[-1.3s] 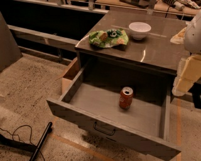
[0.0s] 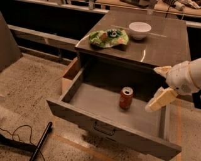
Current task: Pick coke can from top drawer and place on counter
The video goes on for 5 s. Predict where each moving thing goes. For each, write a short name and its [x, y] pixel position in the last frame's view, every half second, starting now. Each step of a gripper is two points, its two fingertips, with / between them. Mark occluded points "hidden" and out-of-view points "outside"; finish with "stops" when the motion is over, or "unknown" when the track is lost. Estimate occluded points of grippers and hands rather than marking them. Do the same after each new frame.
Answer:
red coke can: [126, 98] [126, 98] [126, 98] [126, 98] [126, 98] [126, 98] [126, 98] [126, 99] [136, 94] [150, 86] [166, 79]
white gripper with yellow fingers: [147, 109]/[155, 69] [139, 106]/[149, 71] [130, 103]/[143, 72] [124, 101]/[139, 74] [120, 103]/[135, 77] [117, 105]/[132, 80] [118, 104]/[130, 85] [120, 102]/[128, 90] [130, 96]/[137, 86] [144, 87]/[152, 78] [159, 80]/[170, 70]

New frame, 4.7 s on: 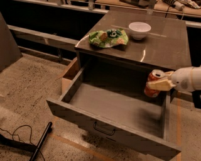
red coke can: [155, 83] [170, 74] [185, 58] [186, 44] [181, 34] [173, 32] [166, 32] [164, 40] [162, 42] stops
white gripper with yellow fingers: [148, 84]/[157, 75] [164, 75]/[175, 65] [177, 60]/[189, 50] [178, 45]/[190, 36] [173, 36]/[184, 26] [166, 33]/[176, 24] [159, 34]/[168, 25] [154, 39]/[165, 27] [149, 43]/[165, 27] [153, 46]/[170, 30] [163, 53]/[183, 37]

